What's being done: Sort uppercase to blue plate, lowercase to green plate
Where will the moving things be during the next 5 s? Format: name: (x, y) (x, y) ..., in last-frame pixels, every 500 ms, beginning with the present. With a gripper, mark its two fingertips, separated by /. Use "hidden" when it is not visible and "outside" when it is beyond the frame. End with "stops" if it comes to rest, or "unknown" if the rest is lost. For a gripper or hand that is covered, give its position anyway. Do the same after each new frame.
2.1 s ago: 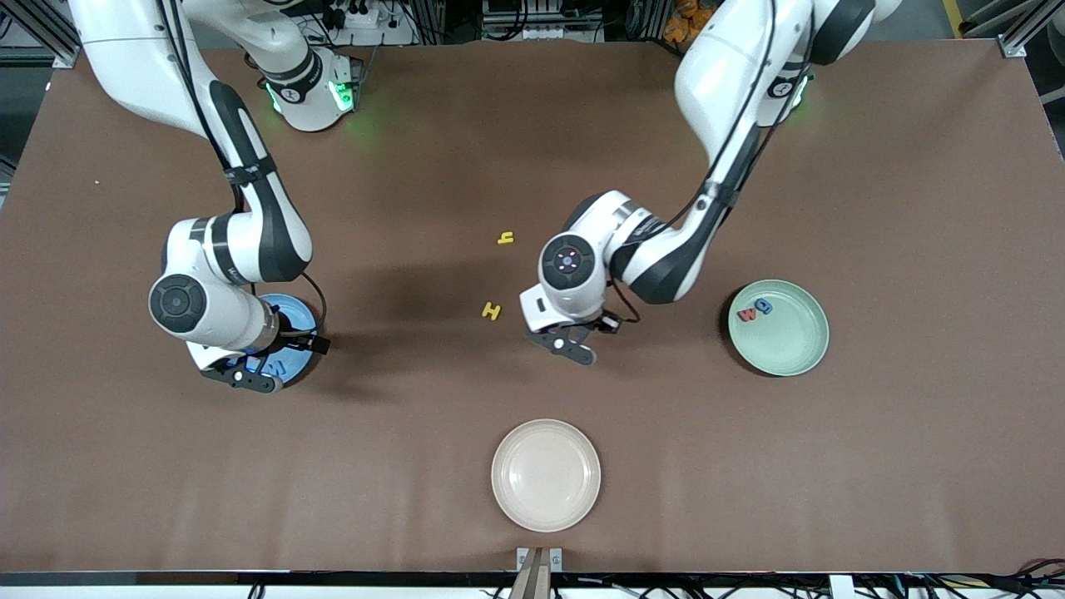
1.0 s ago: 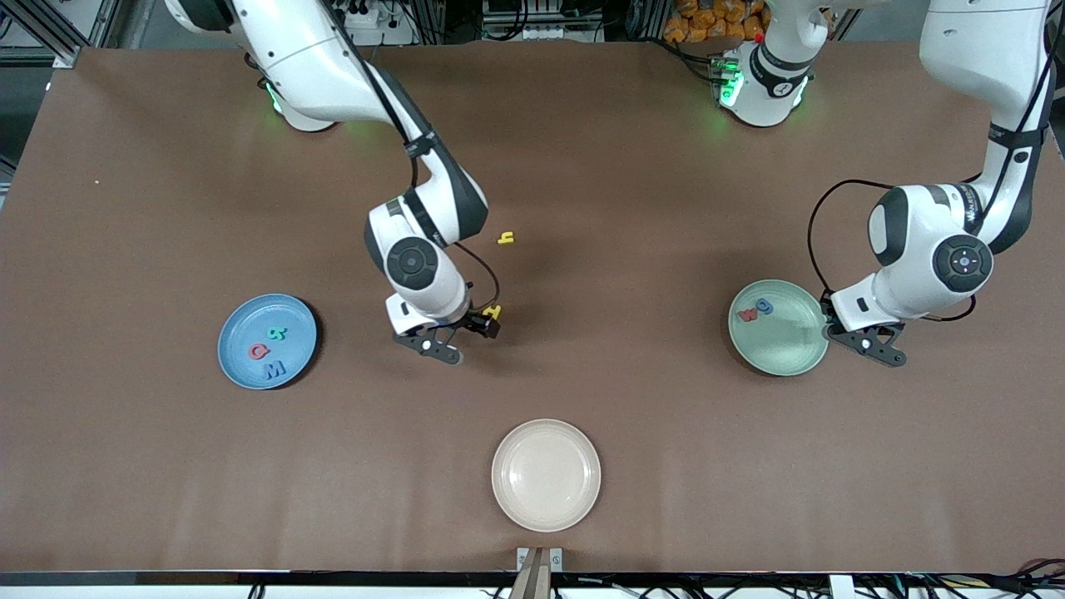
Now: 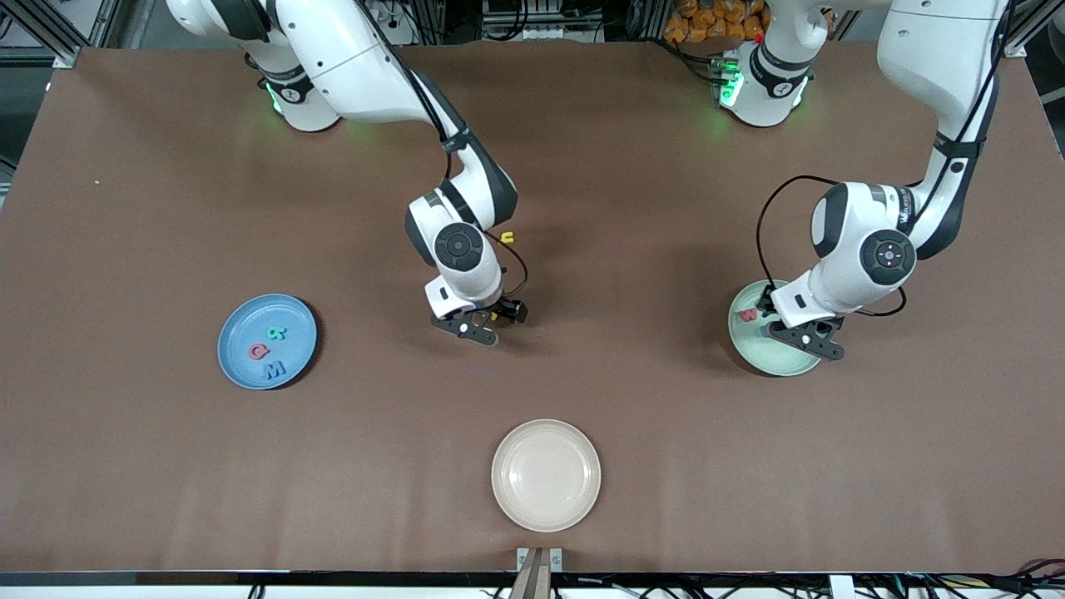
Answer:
yellow uppercase letter H: (491, 311) (486, 316) (474, 328) (468, 334) hidden hidden hidden (248, 336) stops
robot's left gripper: (767, 313)/(798, 325) (731, 309)/(774, 324) (651, 311)/(697, 317) (592, 309)/(636, 309) (555, 287)/(597, 285) (507, 258)/(548, 251) (496, 259)/(534, 246) (498, 251)/(536, 237) (495, 254)/(534, 243) (491, 250)/(529, 239) (491, 248)/(526, 239)
robot's right gripper: (474, 304)/(512, 317) (485, 306)/(509, 315) (489, 310)/(503, 315) (429, 333)/(444, 338) (337, 342)/(353, 346) (263, 337)/(280, 338) (216, 329)/(239, 328) (205, 331)/(250, 328) stops

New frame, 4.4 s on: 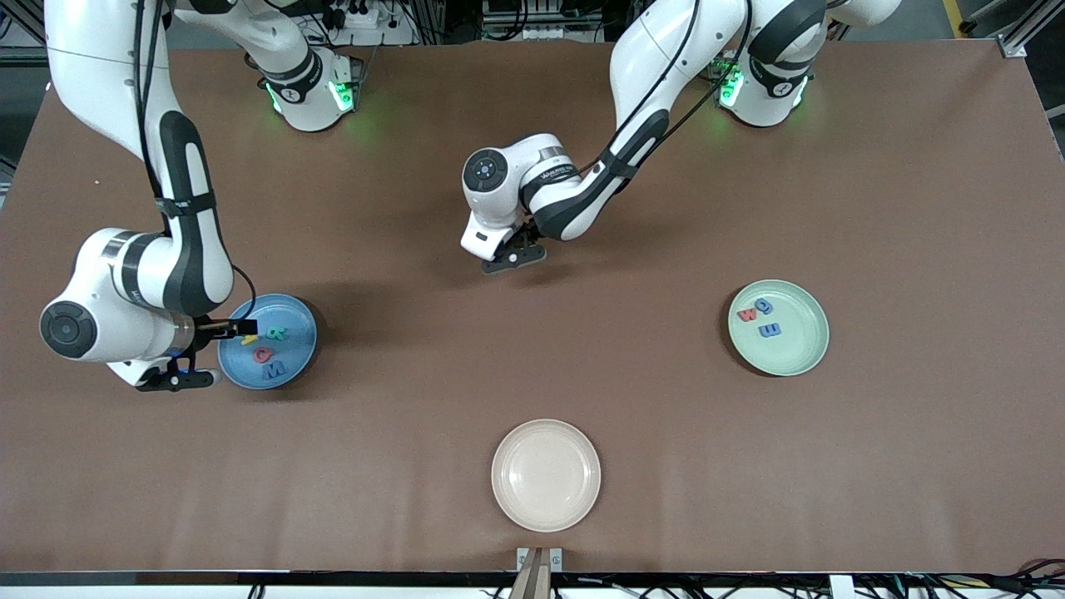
robot's left gripper: (493, 252)/(531, 241) (489, 248)/(527, 238) (496, 247)/(522, 240) (496, 247)/(522, 240) (493, 242)/(519, 236) (492, 240)/(516, 234) (495, 242)/(517, 236) (497, 241)/(513, 237) (498, 242)/(513, 239) (514, 268)/(530, 264) (587, 300)/(604, 298)
robot's right gripper: (208, 332)/(253, 328) (208, 332)/(253, 328) (208, 332)/(253, 328) (208, 332)/(253, 328) (208, 332)/(253, 328) (208, 332)/(253, 328) (208, 332)/(254, 328) (209, 332)/(254, 328) (209, 332)/(254, 328) (200, 345)/(248, 340) (184, 344)/(235, 335)

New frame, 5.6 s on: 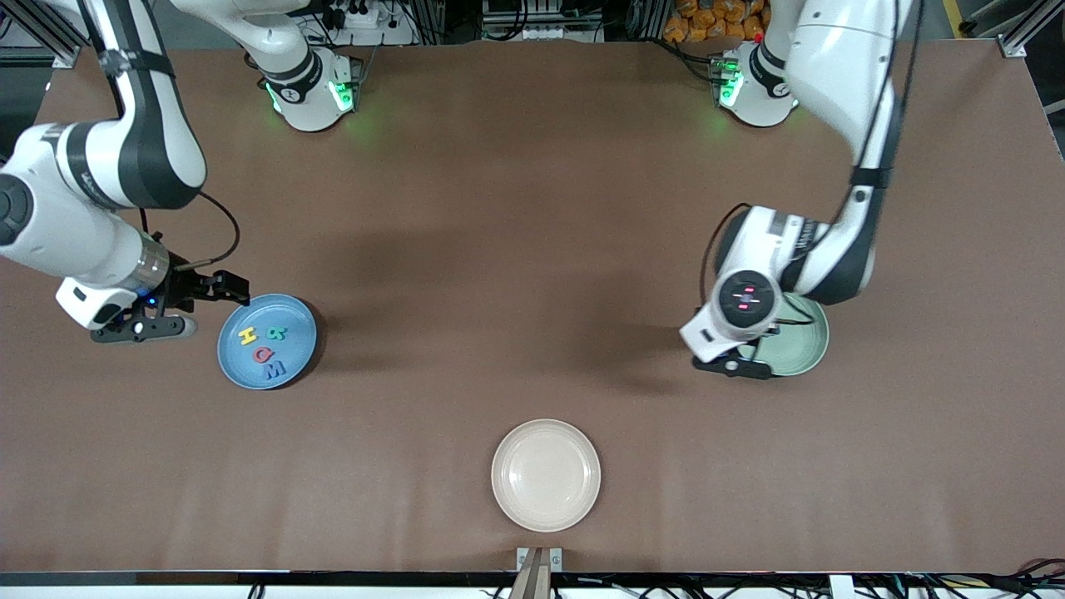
robot's left gripper: (722, 324)/(741, 326) (776, 320)/(794, 325) (794, 317)/(812, 323) (782, 312)/(826, 327) (844, 312)/(900, 320) (907, 293)/(974, 286) (926, 271)/(991, 252) (913, 257)/(979, 239) (902, 246)/(968, 228) stops
robot's right gripper: (195, 308)/(246, 302) (158, 292)/(214, 287) (110, 276)/(173, 271) (49, 247)/(120, 245) (43, 216)/(114, 218) (31, 212)/(104, 213) (29, 211)/(102, 212) stops

